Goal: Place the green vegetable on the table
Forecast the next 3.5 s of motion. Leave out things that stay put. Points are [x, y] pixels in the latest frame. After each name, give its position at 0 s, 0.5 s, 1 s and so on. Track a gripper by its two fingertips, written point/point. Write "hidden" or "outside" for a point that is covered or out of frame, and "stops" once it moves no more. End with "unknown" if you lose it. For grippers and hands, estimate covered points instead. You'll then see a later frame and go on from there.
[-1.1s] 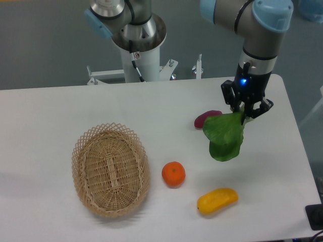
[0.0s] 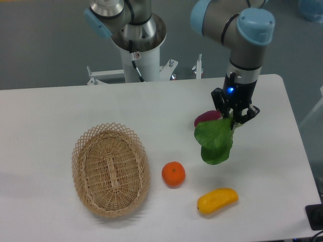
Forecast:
green leafy bok choy: [218, 139] [211, 150] [206, 163] [205, 164] stops
gripper: [232, 127]/[224, 122] [226, 145]/[219, 140] [224, 155]/[218, 150] [216, 153]/[209, 148] [232, 159]/[211, 142] [247, 160]/[224, 144] [259, 152]/[233, 135] [269, 131]/[243, 113]

